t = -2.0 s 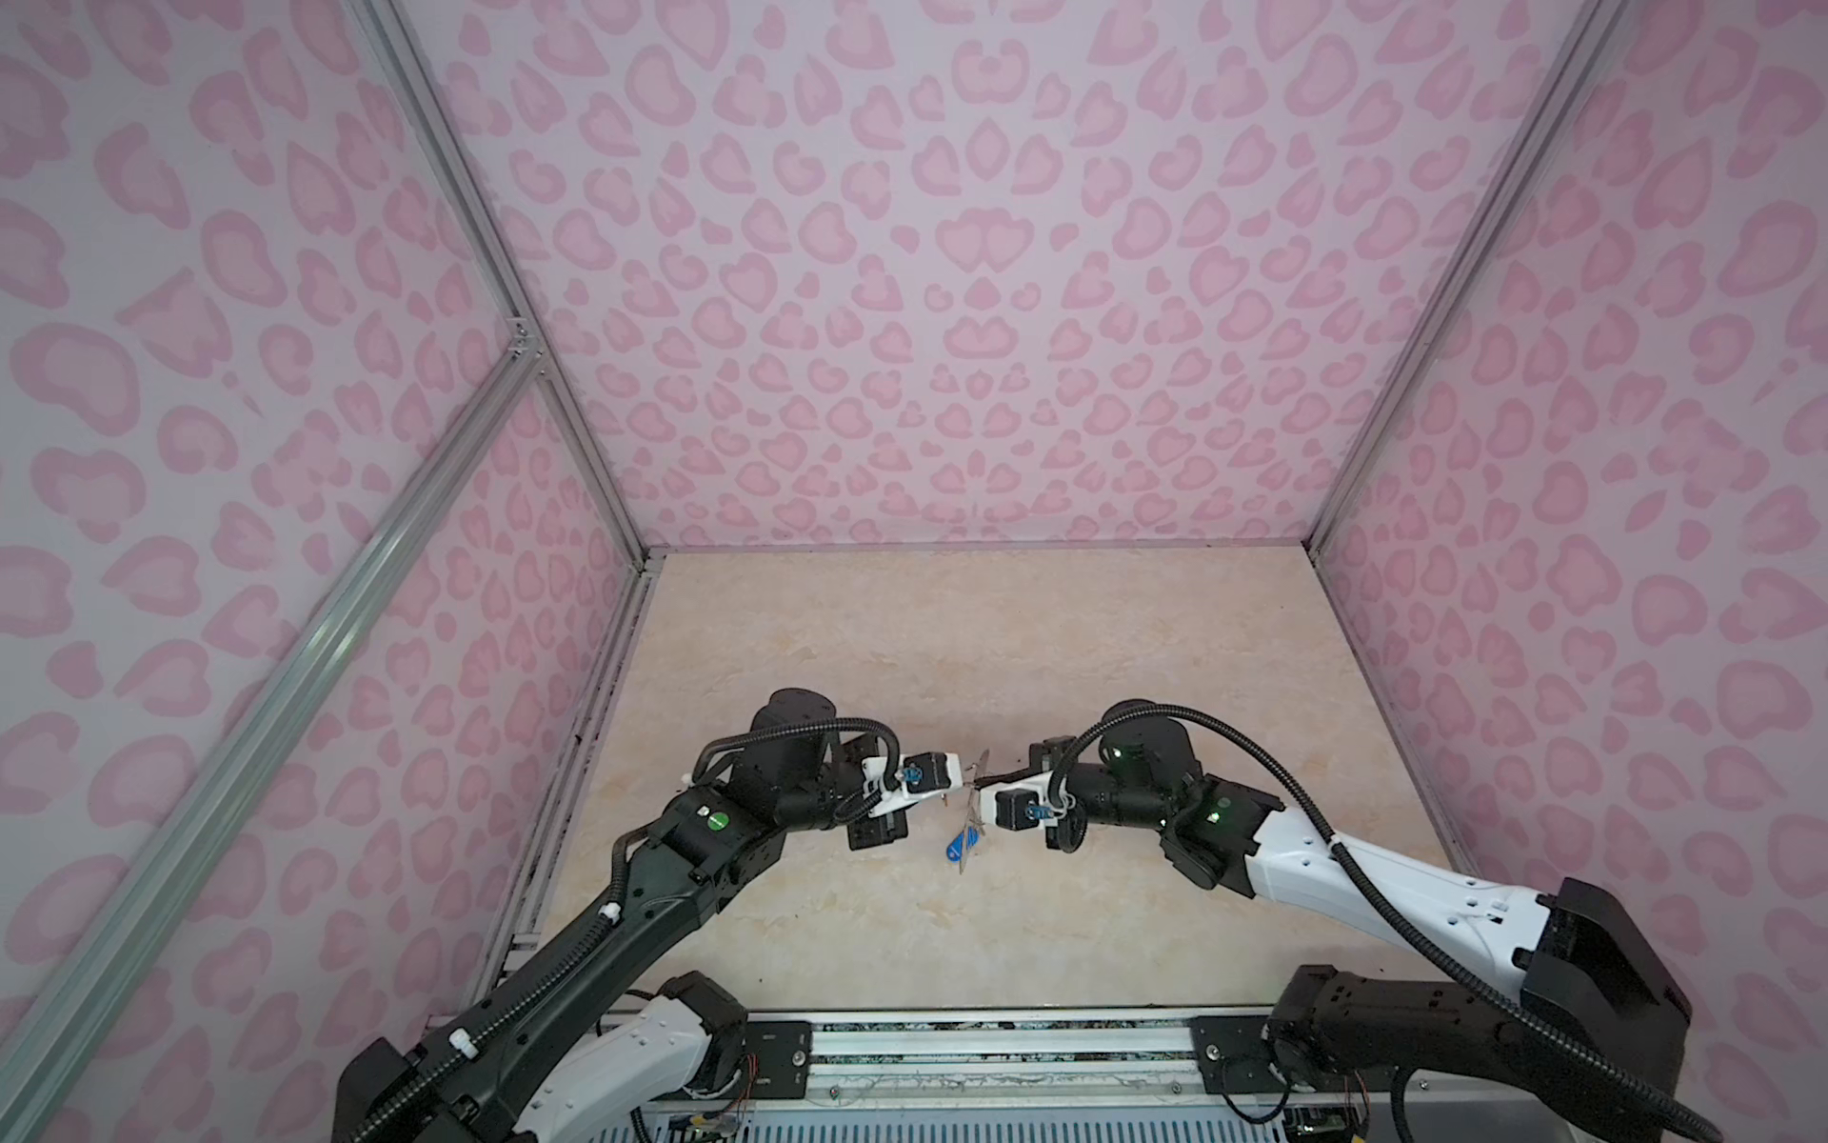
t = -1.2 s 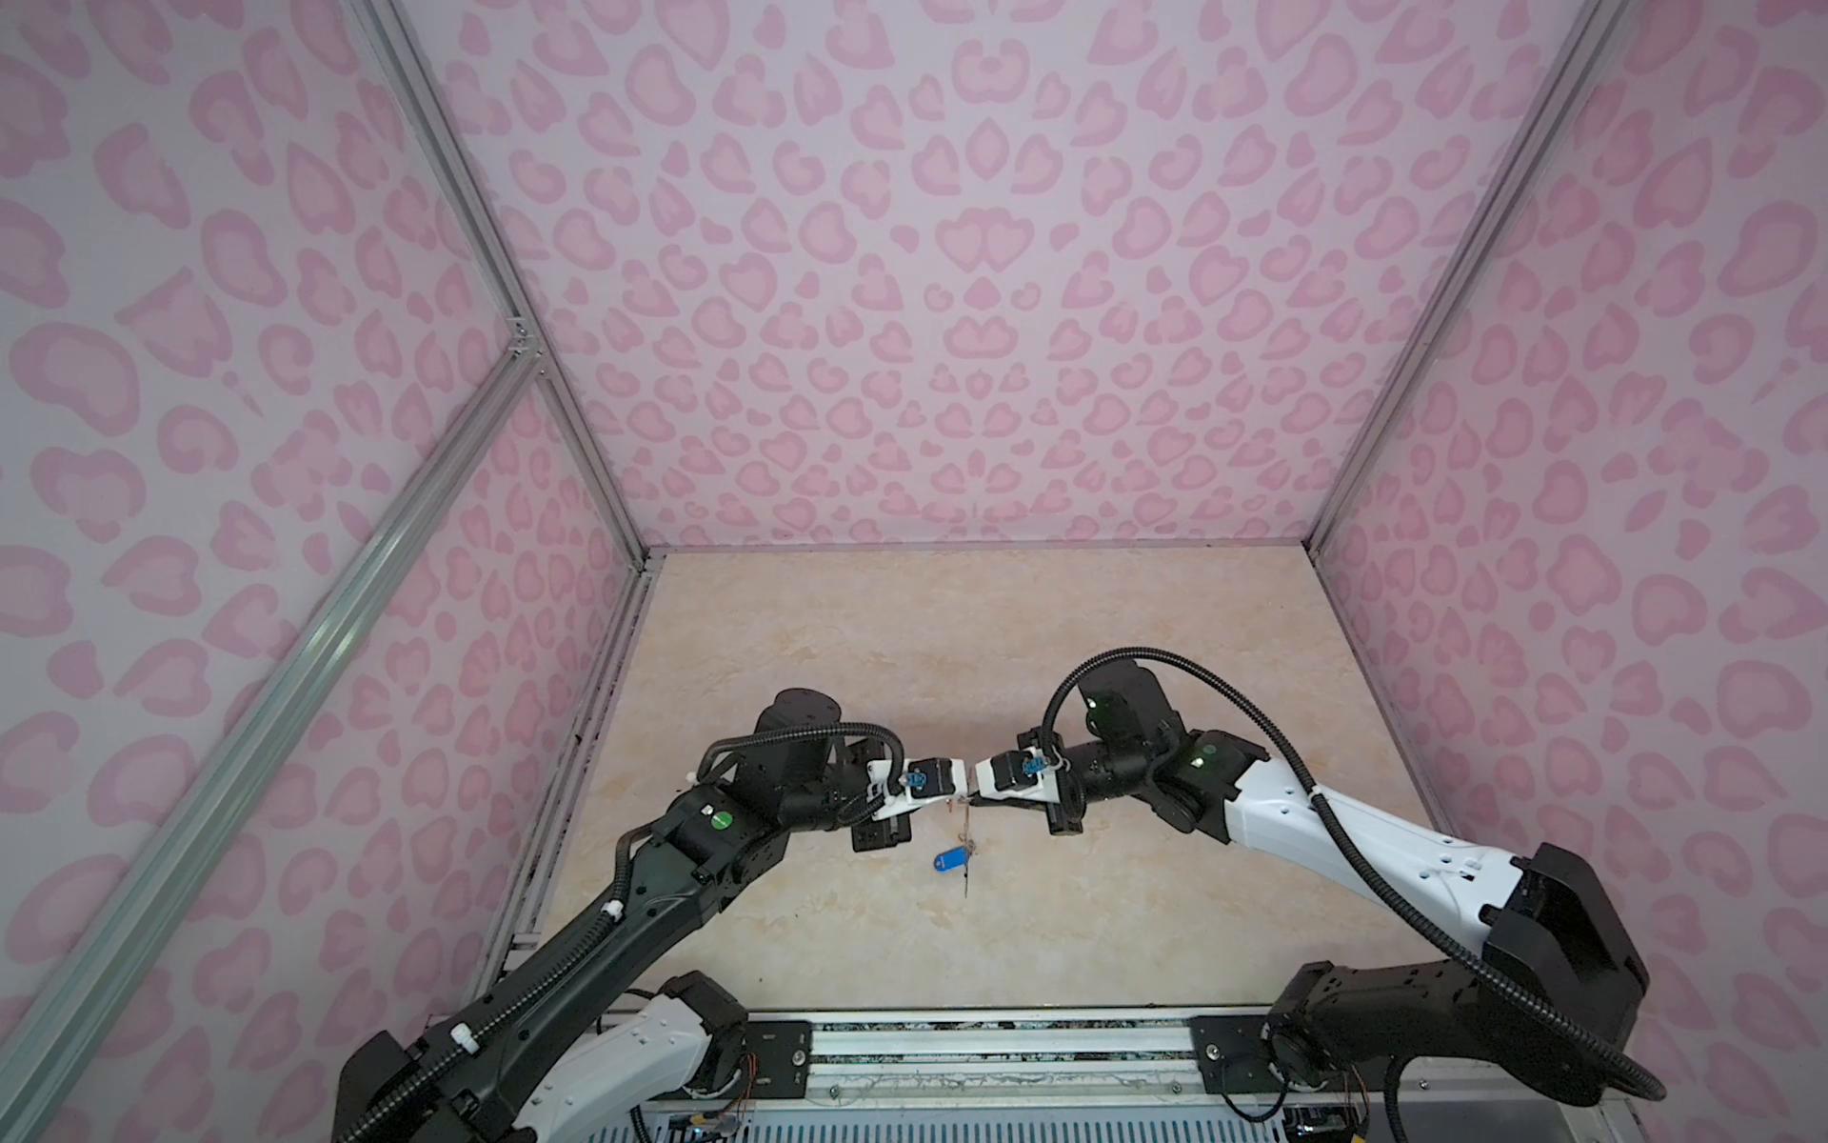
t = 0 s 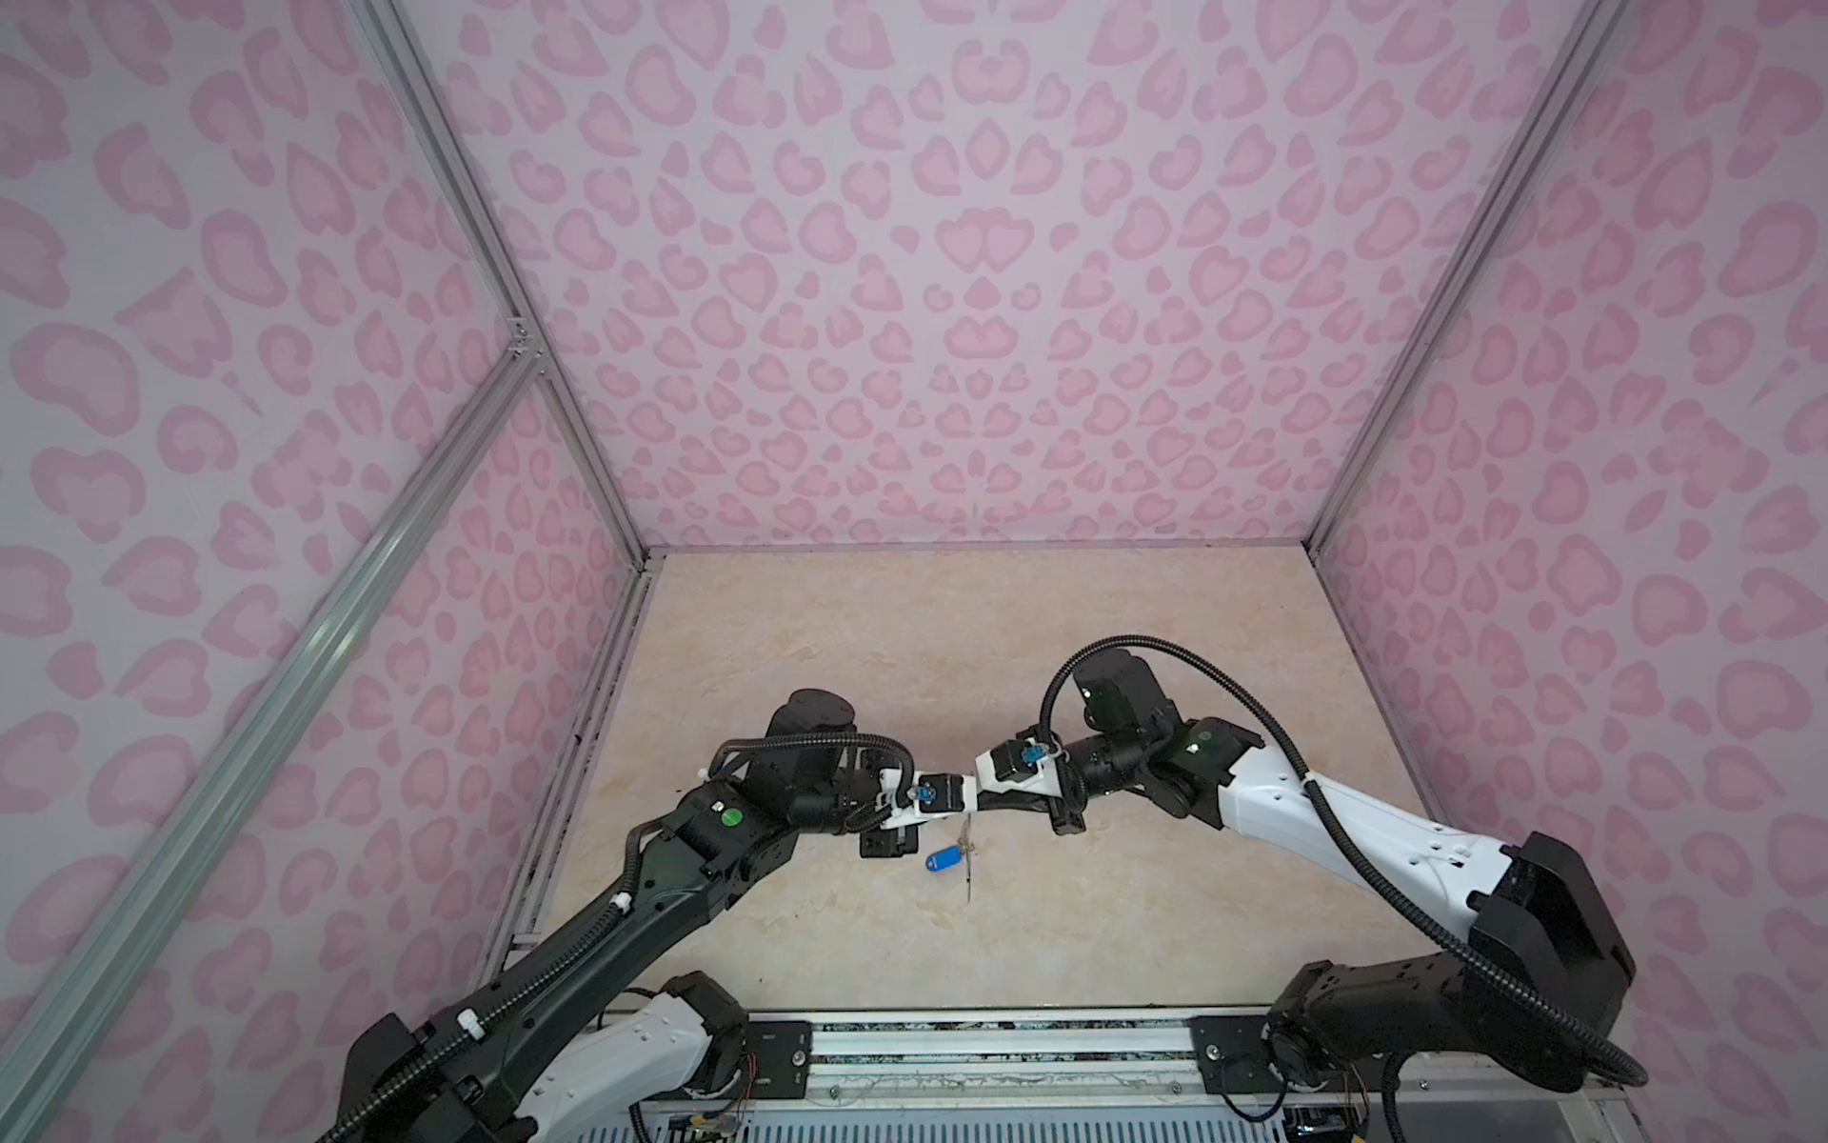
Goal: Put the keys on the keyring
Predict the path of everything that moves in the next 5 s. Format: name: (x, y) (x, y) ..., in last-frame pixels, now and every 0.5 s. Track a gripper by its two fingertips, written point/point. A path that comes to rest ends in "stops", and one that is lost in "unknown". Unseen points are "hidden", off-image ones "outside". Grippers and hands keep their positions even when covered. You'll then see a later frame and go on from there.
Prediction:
robot's left gripper: (964, 802)/(964, 803) (965, 800)/(965, 801) (962, 793)/(962, 794) (961, 787)/(961, 788) (964, 792)/(964, 793) (963, 792)/(963, 794) (960, 781)/(962, 809) (955, 763)/(963, 790) (961, 767)/(965, 778) (968, 769)/(969, 771) (962, 757)/(963, 758)
robot's right gripper: (974, 805)/(973, 803) (979, 800)/(979, 799) (979, 791)/(978, 790) (977, 784)/(977, 783) (976, 789)/(976, 788) (979, 783)/(979, 782) (978, 775)/(978, 774) (977, 772)/(977, 771) (977, 769)/(977, 768) (976, 771)/(976, 770) (983, 766)/(984, 745)

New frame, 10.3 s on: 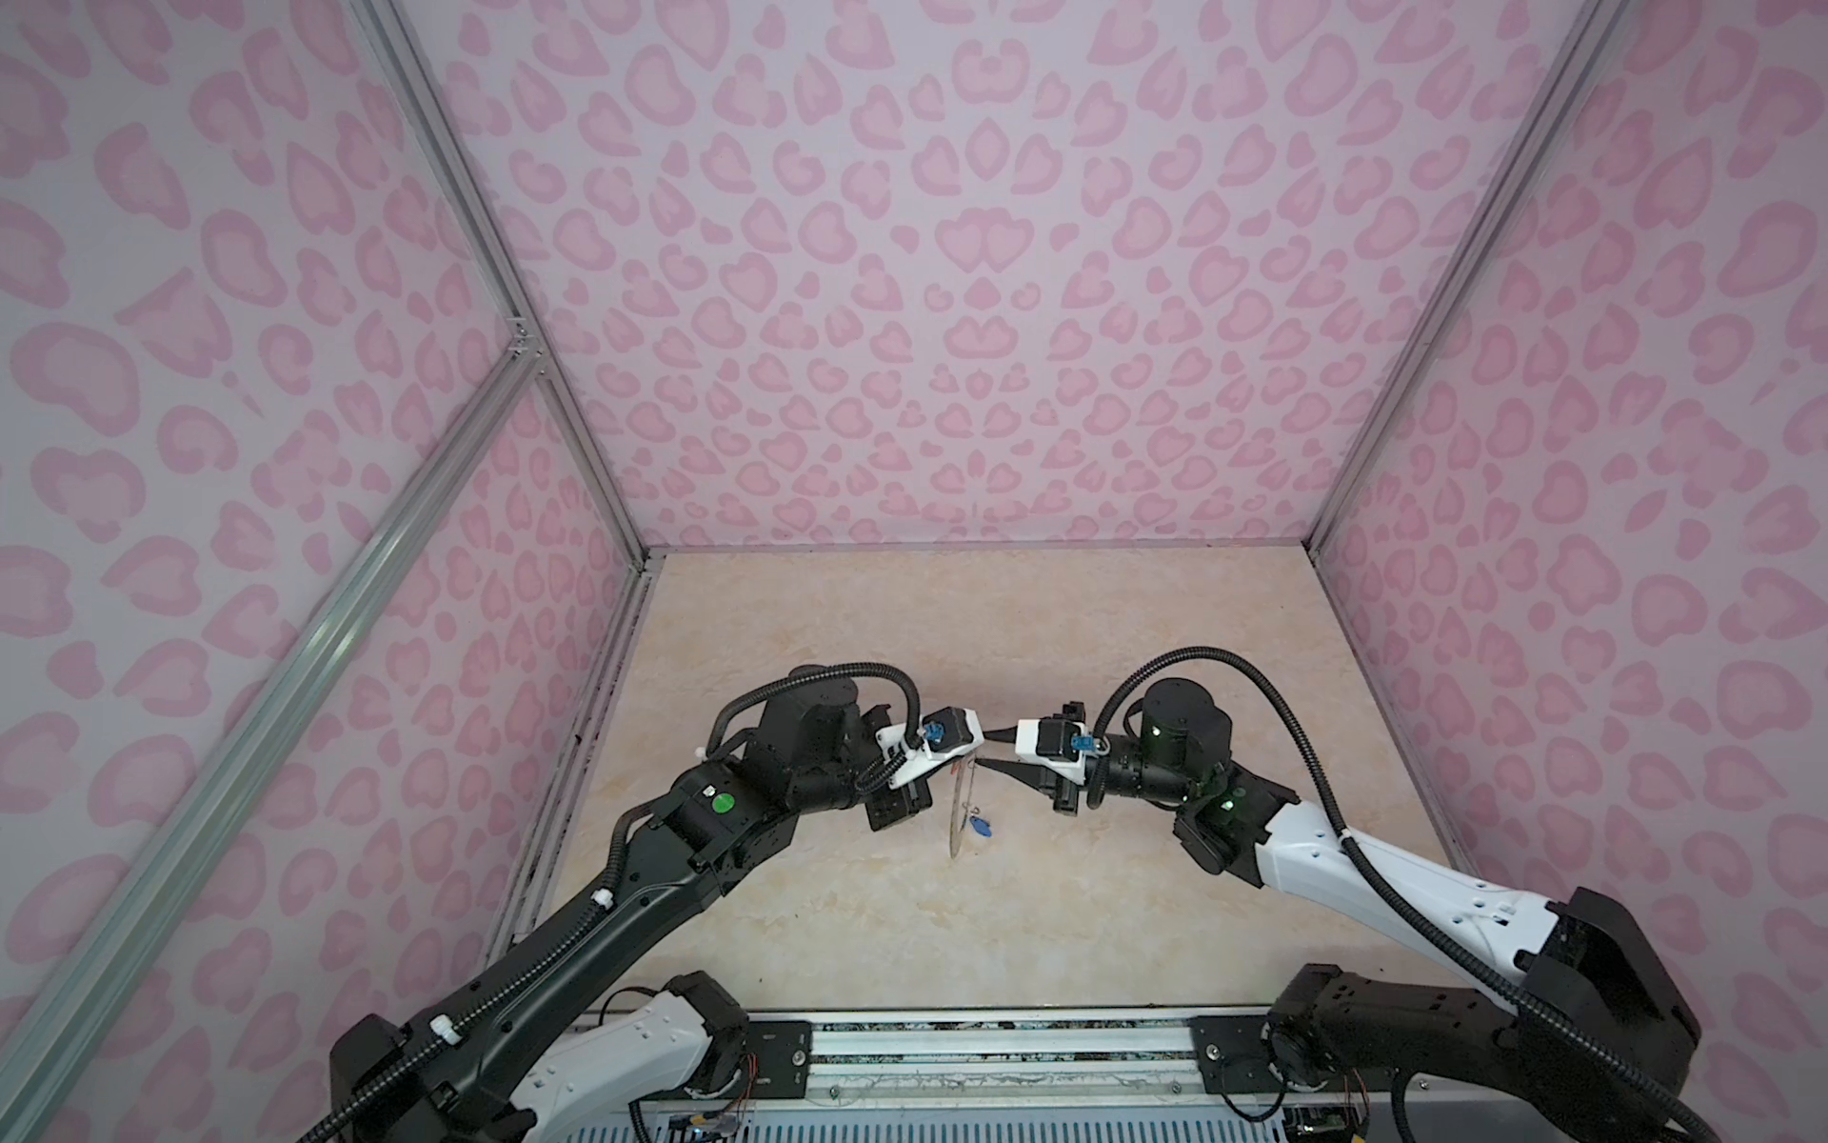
robot's right gripper: (977, 758)/(980, 736) (966, 759)/(969, 743) (962, 761)/(963, 760) (966, 767)/(966, 765) (962, 773)/(962, 772) (962, 771)/(962, 770) (980, 758)/(986, 733) (969, 765)/(973, 743) (959, 770)/(962, 753) (957, 773)/(958, 762) (955, 774)/(956, 767)

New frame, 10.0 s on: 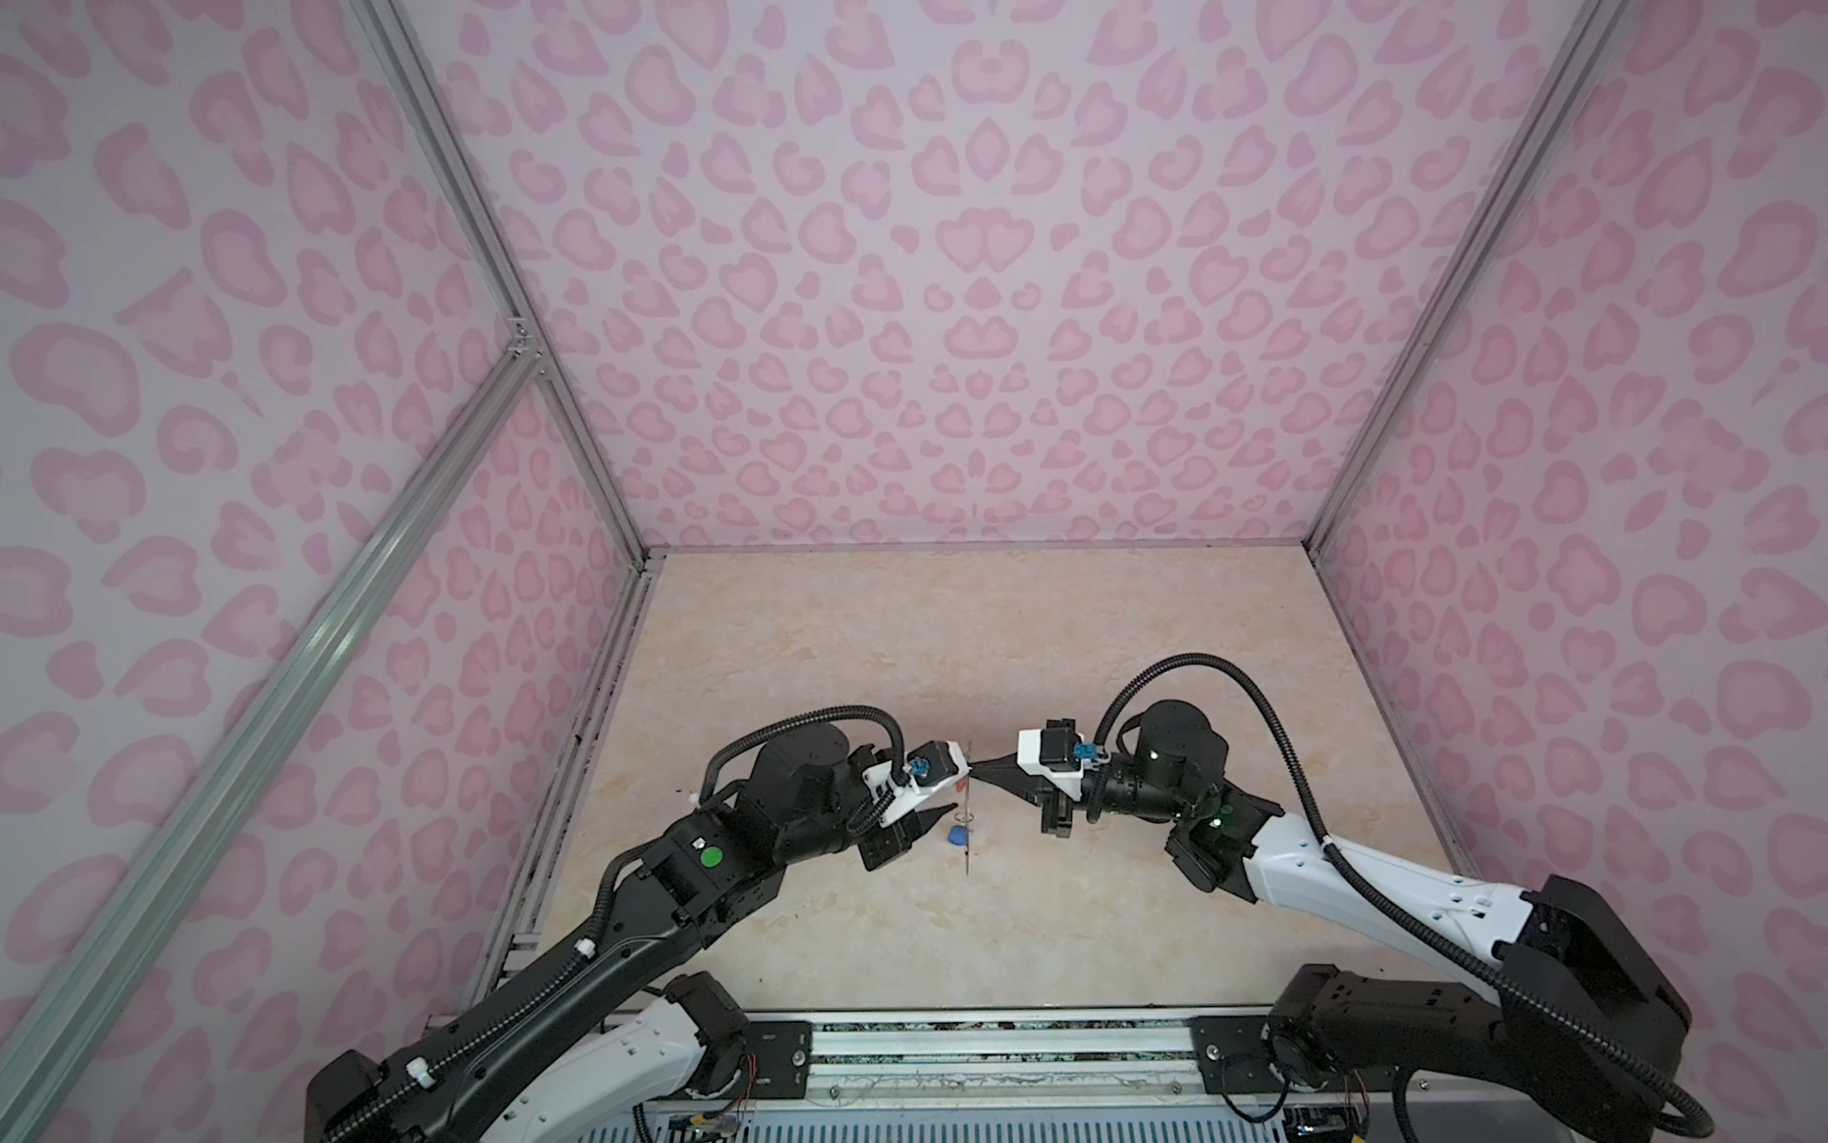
large metal keyring: (965, 803) (959, 795) (954, 786) (971, 763) (976, 767) (981, 770) (980, 774) (976, 778) (972, 782) (963, 777) (959, 770)
key with blue tag: (960, 832) (957, 821) (954, 812) (963, 789) (970, 795) stops
robot's left gripper: (938, 768)/(953, 804) (955, 763)/(964, 782) (954, 756)/(956, 758) (961, 736)/(963, 739) (949, 721)/(965, 745) (937, 712)/(949, 735) (964, 735)/(968, 751) (958, 731)/(964, 748) (964, 737)/(968, 748) (966, 744)/(967, 746) (950, 731)/(950, 732)
robot's right gripper: (968, 770)/(968, 769) (966, 768)/(967, 766) (969, 746)/(969, 744) (979, 714)/(979, 713) (986, 703)/(987, 702) (982, 718)/(982, 717) (979, 728)/(980, 727) (979, 734)/(980, 732) (976, 740)/(976, 739) (975, 743)/(977, 731) (987, 727)/(995, 704)

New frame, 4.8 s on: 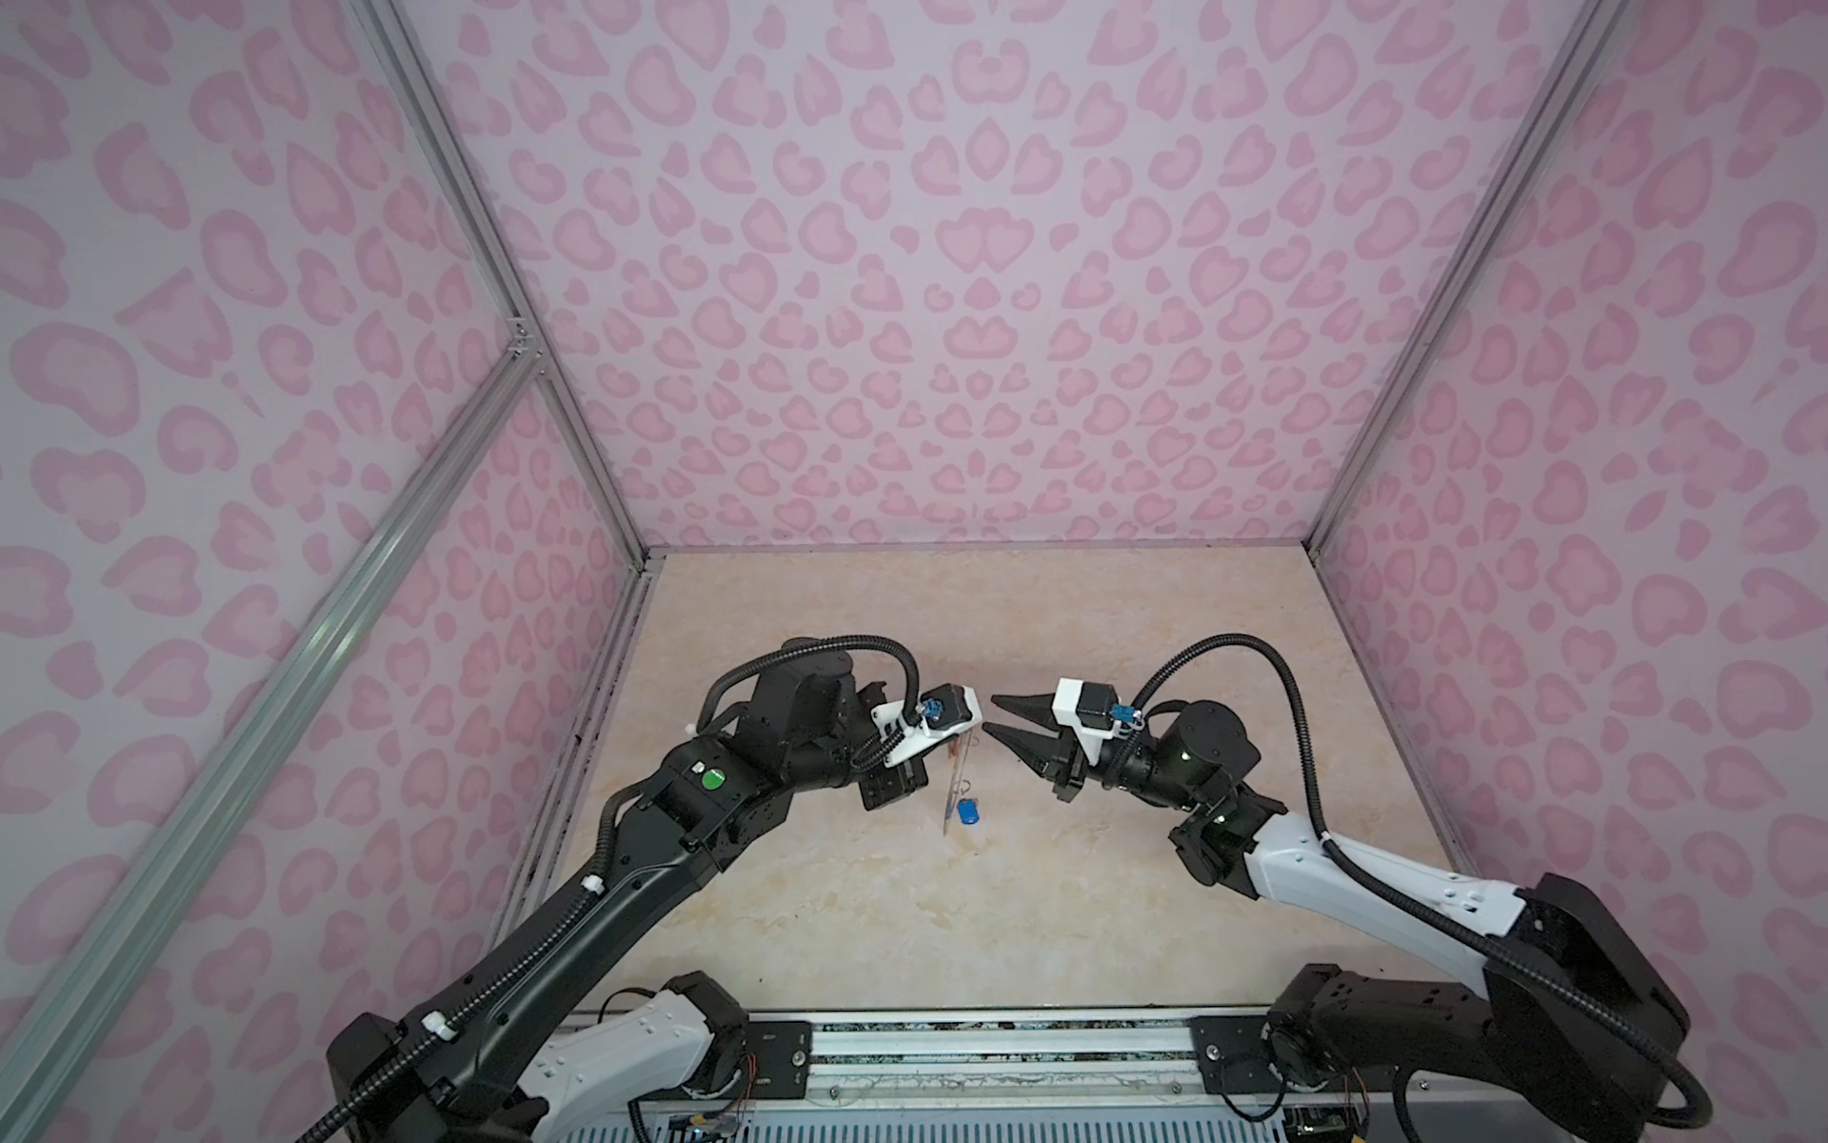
large metal keyring: (954, 772) (965, 769) (951, 774) (954, 780) (965, 783) (961, 779) (968, 773) (981, 766) (990, 768) (1011, 766) (994, 768)
key with blue tag: (968, 809) (980, 794) (948, 806) (954, 814) (977, 803) (948, 816) (976, 799) (998, 792) (995, 800) (1071, 825) (1000, 804)
robot's left gripper: (953, 733)/(954, 734) (955, 730)/(956, 731) (959, 740)/(959, 741) (961, 748)/(961, 749) (960, 751)/(960, 752) (927, 728)/(941, 762) (943, 738)/(959, 770) (957, 738)/(974, 767) (971, 744)/(975, 750) (981, 739)/(983, 742) (972, 751)/(973, 754)
robot's right gripper: (984, 724)/(992, 701) (971, 754)/(977, 733) (970, 752)/(977, 734) (973, 747)/(978, 731) (969, 748)/(970, 746) (975, 742)/(975, 741) (975, 734)/(975, 733) (976, 727)/(976, 726) (977, 721)/(977, 719) (975, 710)/(975, 708) (986, 724)/(986, 723)

